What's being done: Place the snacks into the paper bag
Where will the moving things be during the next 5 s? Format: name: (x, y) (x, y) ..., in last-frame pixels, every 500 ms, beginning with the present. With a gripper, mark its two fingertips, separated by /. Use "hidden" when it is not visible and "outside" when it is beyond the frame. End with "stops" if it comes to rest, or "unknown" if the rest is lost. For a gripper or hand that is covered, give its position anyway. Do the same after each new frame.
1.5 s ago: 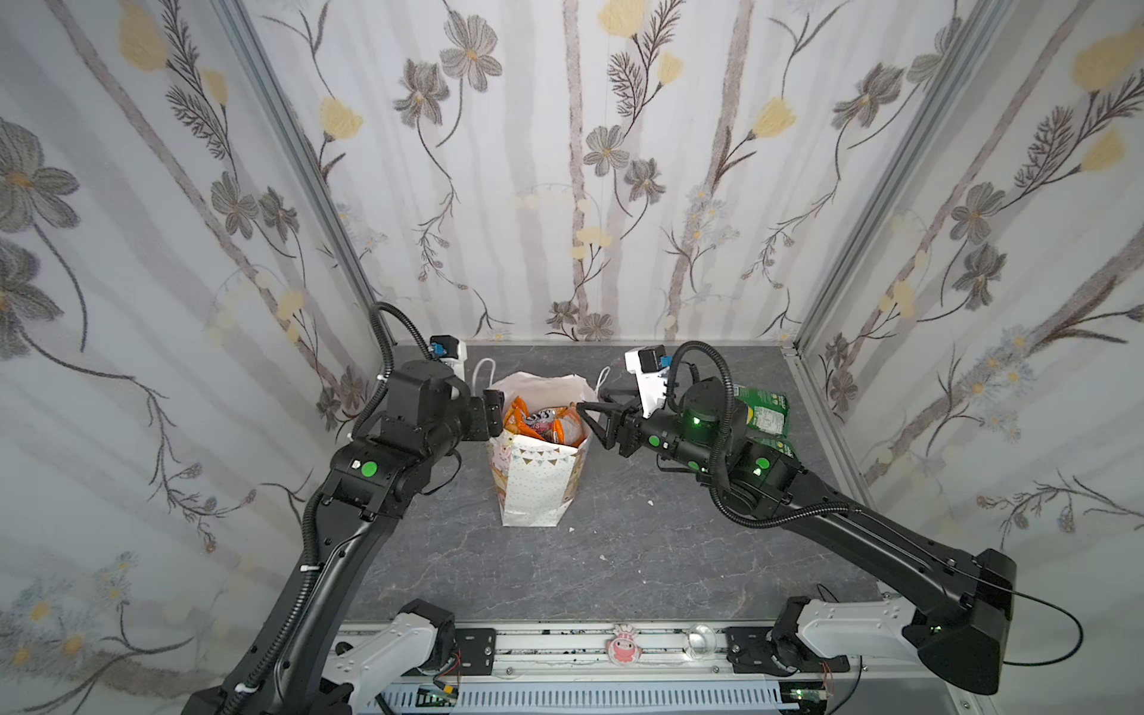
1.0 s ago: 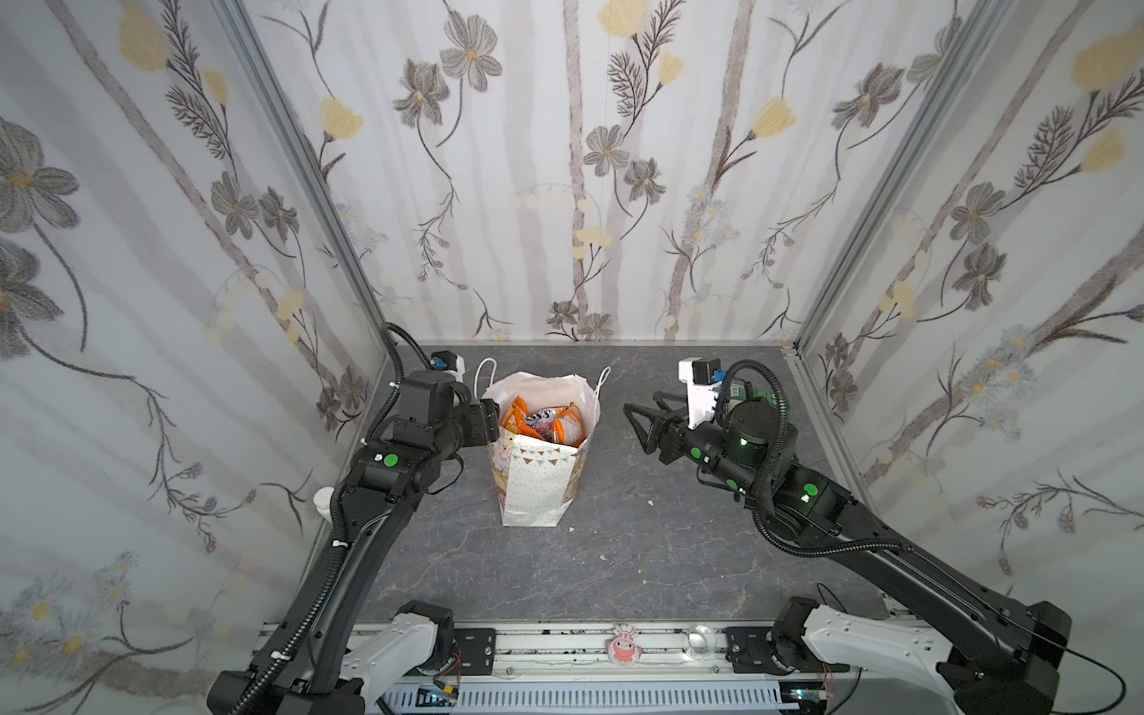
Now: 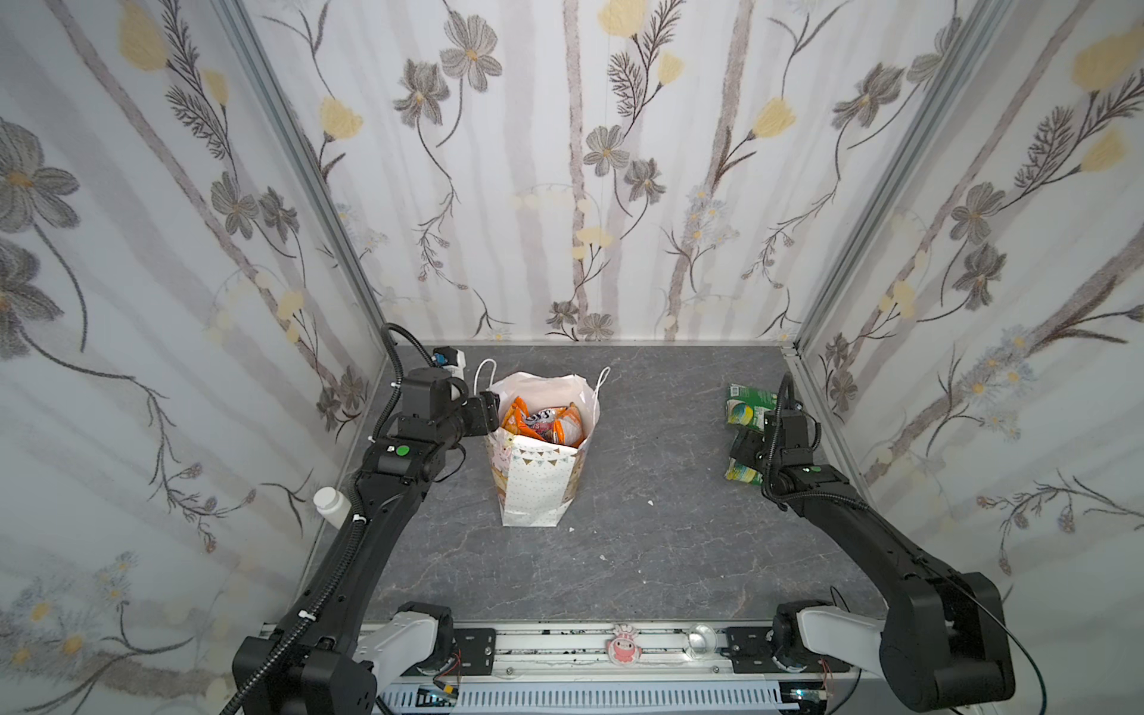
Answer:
green snack packet: (758, 461) (758, 461) (758, 461) (737, 459) (719, 459) (719, 459) (719, 459) (718, 458) (717, 455) (721, 449) (725, 432)
robot's right gripper: (738, 438)/(771, 451) (727, 444)/(755, 457) (732, 443)/(760, 456) (704, 443)/(728, 454) (699, 423)/(723, 434) (729, 459)/(755, 476) (733, 460)/(756, 474) (734, 465)/(749, 475) (742, 464)/(742, 464) (737, 447)/(737, 447) (726, 430)/(727, 430)

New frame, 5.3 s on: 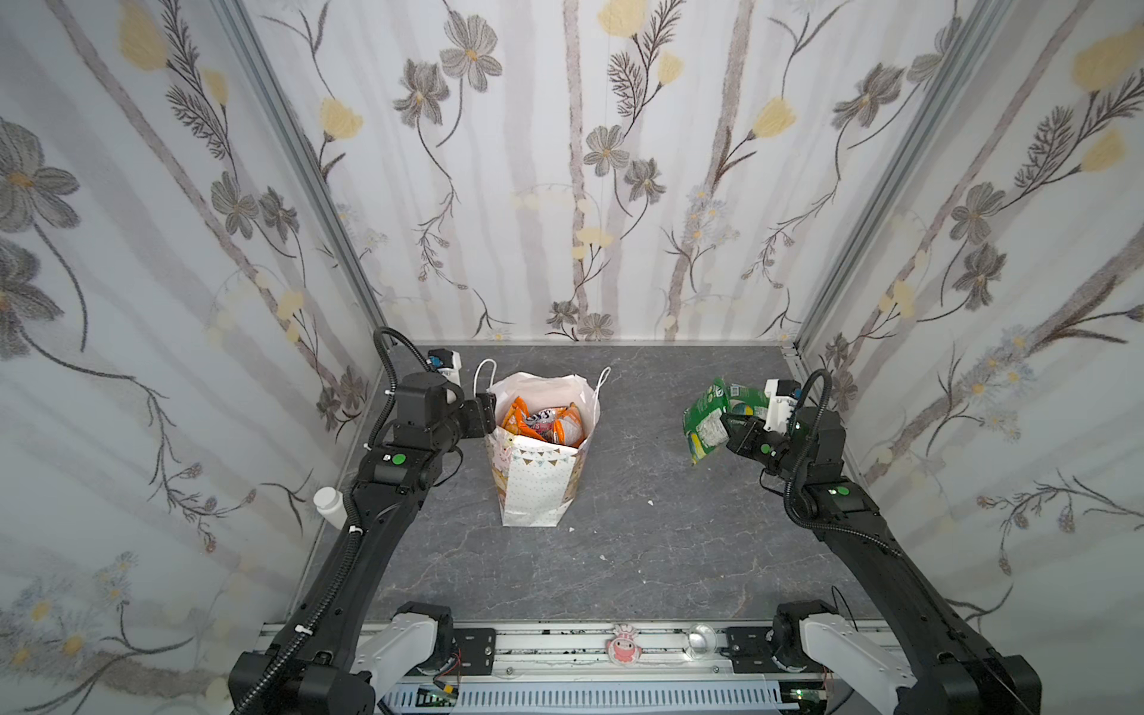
green snack packet: (711, 420) (675, 370) (617, 354) (561, 359) (529, 387) (526, 392) (522, 398) (523, 406) stops
robot's right gripper: (721, 417)/(721, 417) (697, 371)/(697, 371) (642, 335)/(643, 335) (572, 350)/(572, 350) (542, 375)/(543, 375) (528, 391)/(528, 391) (523, 399)/(523, 399) (524, 399)/(525, 399) (524, 385)/(545, 373) (515, 392)/(536, 378) (527, 391)/(528, 390)

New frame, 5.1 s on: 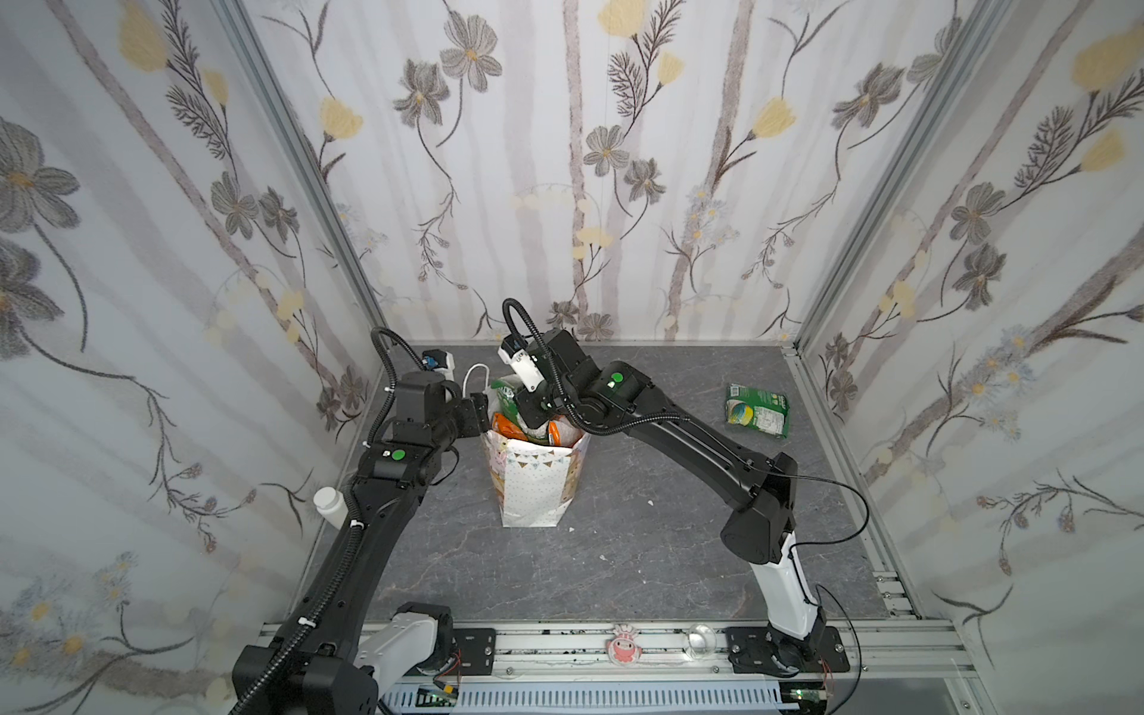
robot's right gripper: (517, 399)/(518, 398) (510, 397)/(516, 392) (512, 411)/(512, 410) (503, 427)/(504, 426) (515, 379)/(517, 376) (640, 383)/(649, 380) (719, 390)/(738, 392) (766, 419)/(787, 435) (783, 437)/(796, 461) (776, 431)/(787, 456) (775, 424)/(785, 447)

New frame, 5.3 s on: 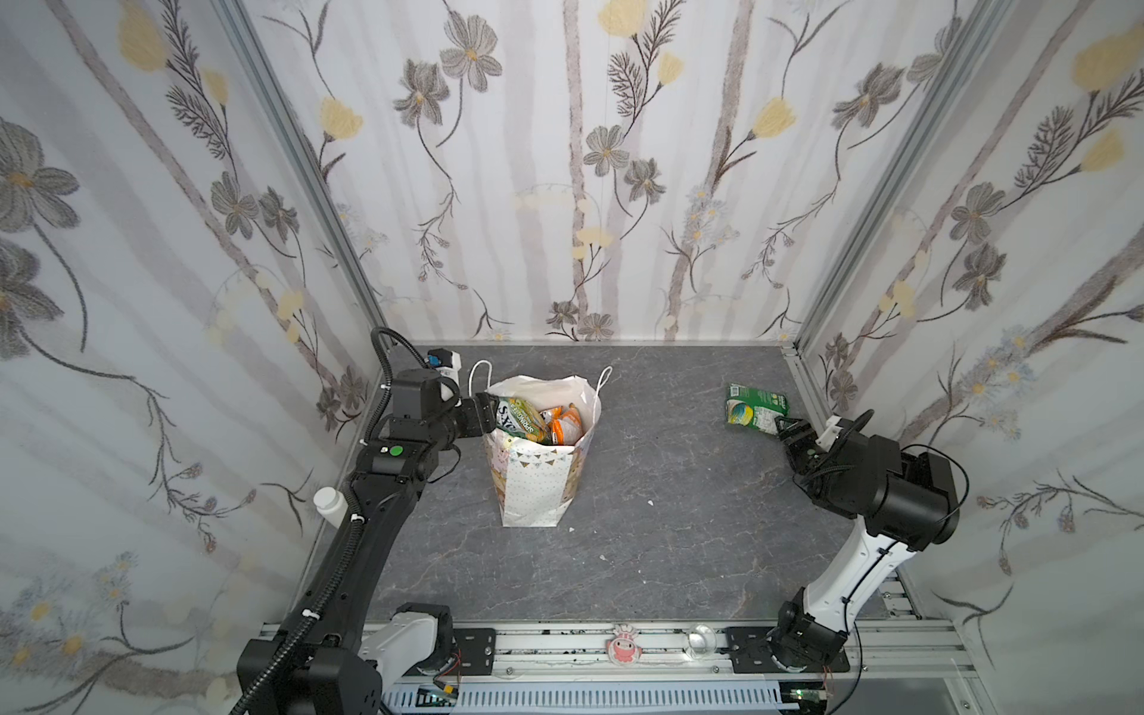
green snack packet: (756, 409) (756, 409) (759, 408) (761, 403) (751, 392) (729, 363) (684, 349) (634, 341) (577, 354) (565, 382) (565, 404)
robot's right gripper: (776, 420)/(785, 442) (774, 436)/(774, 437) (776, 434)/(776, 435) (772, 395)/(773, 395) (753, 377)/(753, 377) (732, 346)/(733, 346) (704, 306)/(705, 306) (646, 303)/(647, 303) (575, 324)/(575, 324) (550, 356)/(551, 355) (561, 363)/(561, 363)

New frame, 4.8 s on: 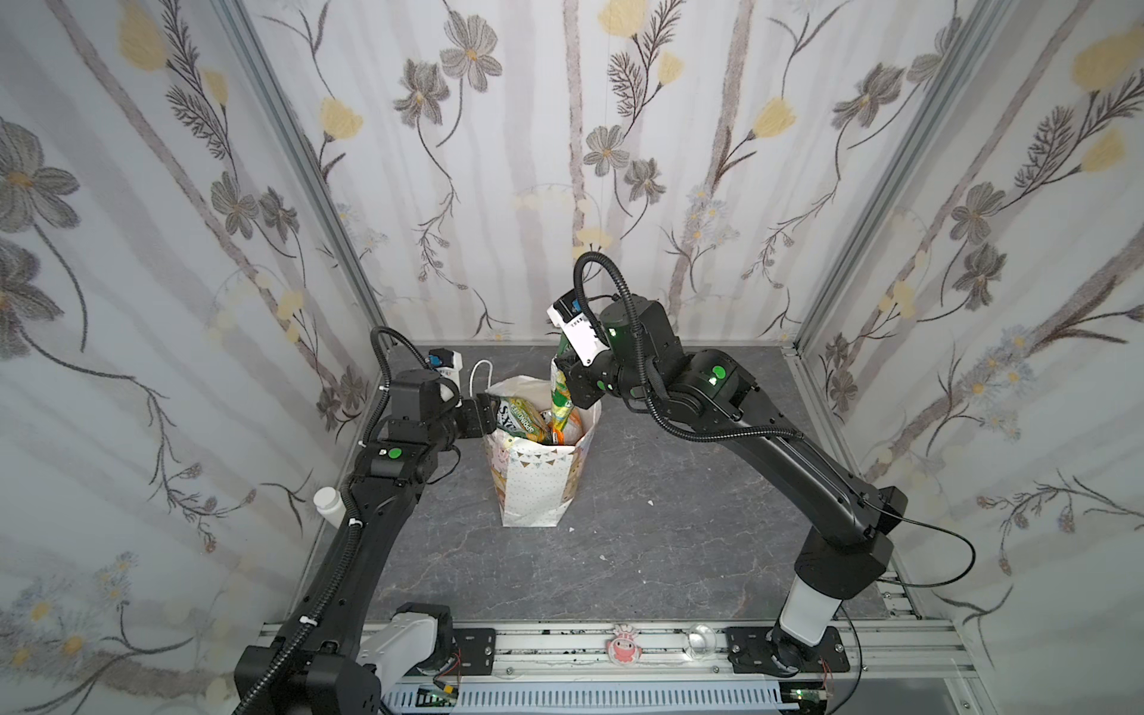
green snack packet: (565, 397) (564, 411) (562, 422) (565, 420) (568, 417) (560, 416) (536, 418) (537, 418) (547, 415) (551, 414) (561, 411)
robot's right gripper: (558, 361)/(558, 361) (555, 376)/(556, 376) (538, 404)/(538, 403) (526, 400)/(537, 386) (566, 380)/(570, 376) (544, 402)/(546, 400) (522, 423)/(524, 420) (503, 391)/(513, 381) (597, 406)/(628, 388) (595, 402)/(624, 389) (592, 374)/(594, 374)

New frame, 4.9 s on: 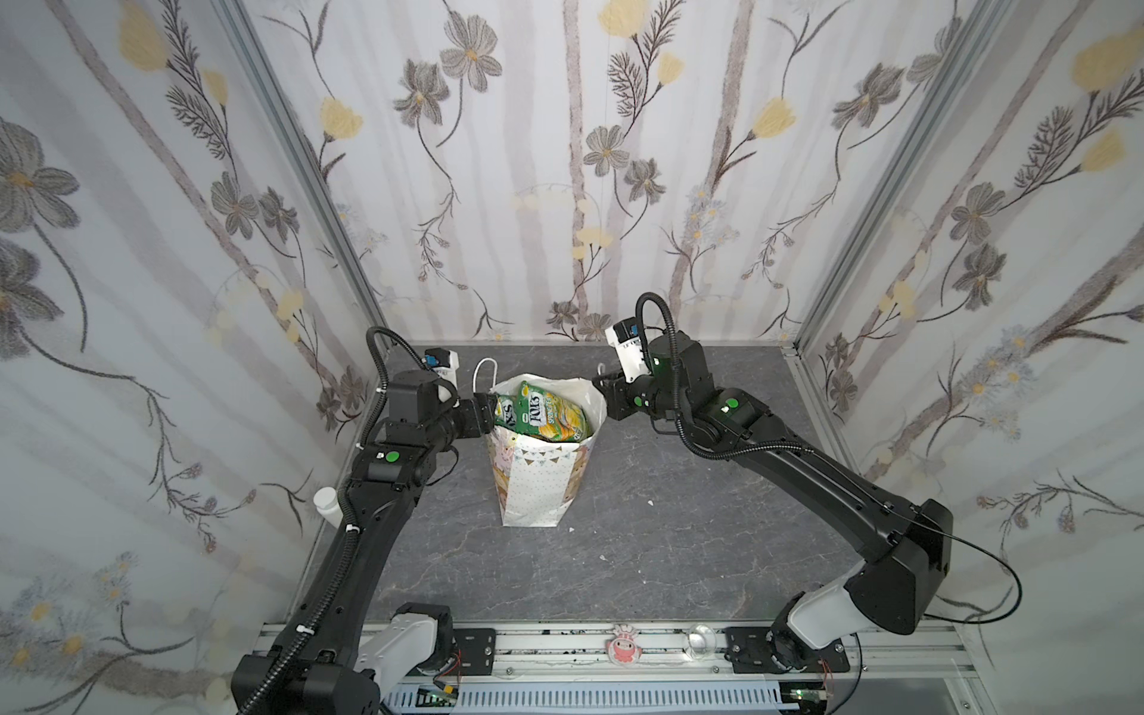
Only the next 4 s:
white patterned paper bag: (545, 447) (579, 439) (600, 434) (614, 433) (627, 435) stops
green snack packet: (520, 416) (550, 411) (568, 408) (586, 405) (605, 400) stops
green snack packet: (552, 413) (586, 406) (605, 402) (618, 401) (634, 400) stops
robot's left gripper: (461, 401)/(494, 399) (438, 383)/(479, 380) (450, 386)/(488, 382) (455, 393)/(494, 388) (443, 396)/(490, 389) (417, 410)/(466, 394) (398, 471)/(442, 450) (427, 446)/(471, 438) (422, 439)/(466, 430)
robot's right gripper: (593, 381)/(596, 380) (626, 359)/(626, 359) (665, 367)/(666, 367) (654, 375)/(658, 374) (664, 375)/(693, 367) (710, 402)/(750, 402) (776, 461)/(823, 481) (749, 451)/(794, 462) (735, 433)/(779, 436)

